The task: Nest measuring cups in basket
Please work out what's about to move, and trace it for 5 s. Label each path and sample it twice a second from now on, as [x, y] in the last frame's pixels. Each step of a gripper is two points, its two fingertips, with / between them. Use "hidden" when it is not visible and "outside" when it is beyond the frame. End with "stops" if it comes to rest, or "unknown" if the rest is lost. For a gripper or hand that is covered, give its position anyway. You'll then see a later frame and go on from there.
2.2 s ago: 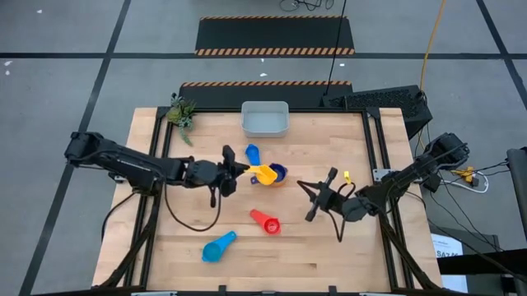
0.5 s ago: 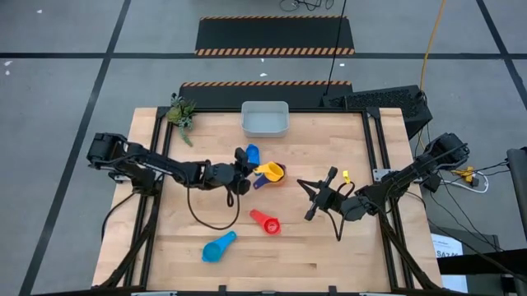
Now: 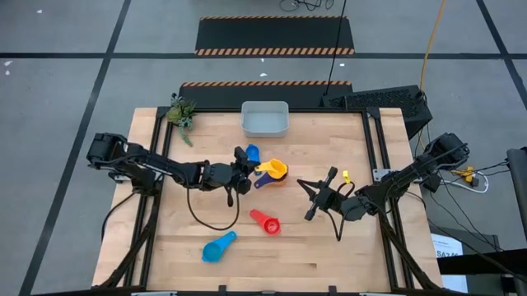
robot's left gripper: [260, 164]/[260, 164] [260, 163]/[260, 163] [261, 165]/[261, 166] [260, 163]/[260, 170] [254, 167]/[254, 179] [251, 173]/[254, 187] [248, 183]/[254, 195] [249, 190]/[254, 202] [252, 176]/[260, 189] [256, 173]/[264, 186] [258, 176]/[263, 186]

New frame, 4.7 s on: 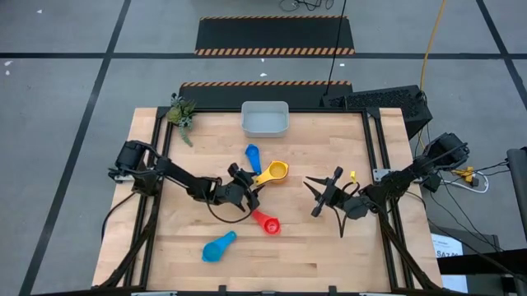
robot's left gripper: [258, 174]/[265, 185] [259, 177]/[263, 183] [258, 174]/[263, 184] [248, 182]/[256, 198] [229, 221]/[234, 230] [224, 231]/[230, 239] [227, 237]/[233, 245] [228, 239]/[234, 249] [230, 242]/[236, 250] [231, 247]/[232, 249] [228, 252]/[228, 253]
robot's right gripper: [304, 181]/[306, 177] [303, 180]/[306, 176] [303, 180]/[306, 176] [305, 190]/[307, 186] [306, 212]/[306, 207] [308, 221]/[308, 216] [311, 230]/[311, 226] [309, 233]/[308, 228] stops

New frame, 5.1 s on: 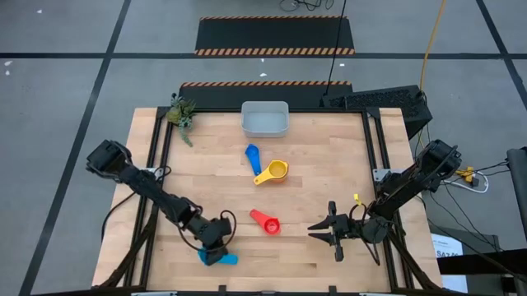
turquoise measuring cup: [216, 256] [216, 256] [216, 256] [216, 256] [216, 256] [216, 256] [216, 256] [216, 254] [231, 229] [238, 196] [249, 182]
robot's left gripper: [227, 254]/[227, 255] [225, 248]/[225, 249] [224, 247]/[222, 260] [229, 240]/[231, 251] [233, 254]/[233, 267] [232, 248]/[229, 262] [231, 255]/[228, 267] [226, 265]/[226, 265] [244, 237]/[244, 237] [252, 201]/[252, 202] [249, 186]/[249, 187]
robot's right gripper: [308, 234]/[308, 229] [307, 231]/[307, 226] [303, 224]/[303, 219] [299, 224]/[299, 219] [299, 223]/[299, 219] [300, 225]/[299, 220] [300, 226]/[300, 221] [300, 226]/[299, 221] [298, 216]/[298, 212] [286, 211]/[286, 206] [281, 205]/[282, 199]

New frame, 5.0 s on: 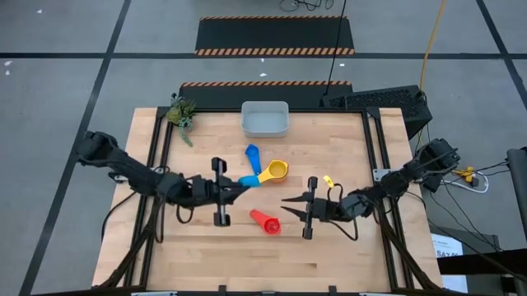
turquoise measuring cup: [249, 182] [255, 176] [256, 166] [258, 158] [260, 157] [268, 161] [273, 165] stops
robot's left gripper: [249, 186]/[249, 187] [253, 179]/[253, 179] [252, 166]/[252, 167] [254, 159]/[254, 159] [254, 158]/[254, 158] [267, 164]/[267, 165] [267, 168]/[267, 169] [268, 167]/[268, 168] stops
robot's right gripper: [281, 205]/[282, 199] [275, 196]/[277, 185] [271, 183]/[274, 170] [267, 173]/[269, 160] [267, 168]/[268, 156] [260, 172]/[261, 163] [260, 173]/[261, 166] [262, 174]/[262, 167] [266, 173]/[266, 166] [270, 173]/[270, 166] [271, 171]/[271, 170]

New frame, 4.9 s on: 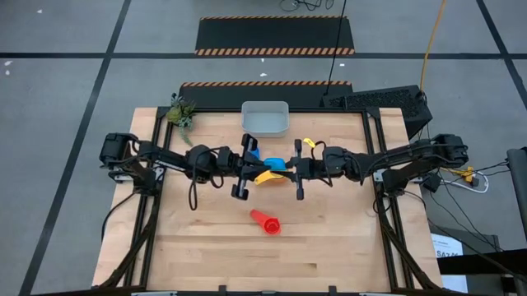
turquoise measuring cup: [275, 165] [278, 163] [284, 175] [282, 192] [278, 199] [274, 204] [277, 214] [279, 220] [278, 219] [277, 219] [276, 215]
robot's left gripper: [270, 166]/[270, 167] [276, 163]/[275, 170] [262, 161]/[262, 171] [255, 182]/[254, 191] [252, 191]/[251, 196] [252, 195]/[250, 200] [260, 196]/[258, 200] [260, 206]/[258, 209] [265, 208]/[264, 210] stops
robot's right gripper: [271, 171]/[271, 170] [275, 171]/[275, 171] [288, 188]/[288, 188] [295, 208]/[295, 208] [293, 217]/[293, 217] [290, 219]/[290, 219] [294, 227]/[294, 227] [295, 231]/[295, 231] [295, 231]/[295, 231] [295, 231]/[295, 231] [289, 226]/[286, 225]

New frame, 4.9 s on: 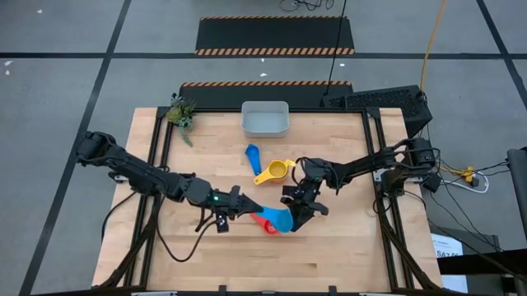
turquoise measuring cup: [276, 218] [277, 204] [268, 177] [270, 173] [273, 170] stops
robot's left gripper: [264, 210]/[264, 211] [262, 199]/[262, 199] [253, 176]/[253, 176] [258, 173]/[258, 174] [263, 171]/[263, 172] [271, 172]/[271, 172] [271, 168]/[271, 168] [269, 168]/[269, 168] [267, 168]/[266, 171] [264, 167]/[263, 177] [259, 177]/[258, 188]
robot's right gripper: [290, 227]/[288, 227] [286, 222]/[278, 218] [283, 185]/[279, 180] [302, 150]/[306, 139] [306, 152]/[307, 140] [306, 156]/[307, 145] [306, 159]/[306, 148] [306, 159]/[306, 148] [306, 159]/[306, 148] [307, 161]/[305, 149] [309, 166]/[306, 154]

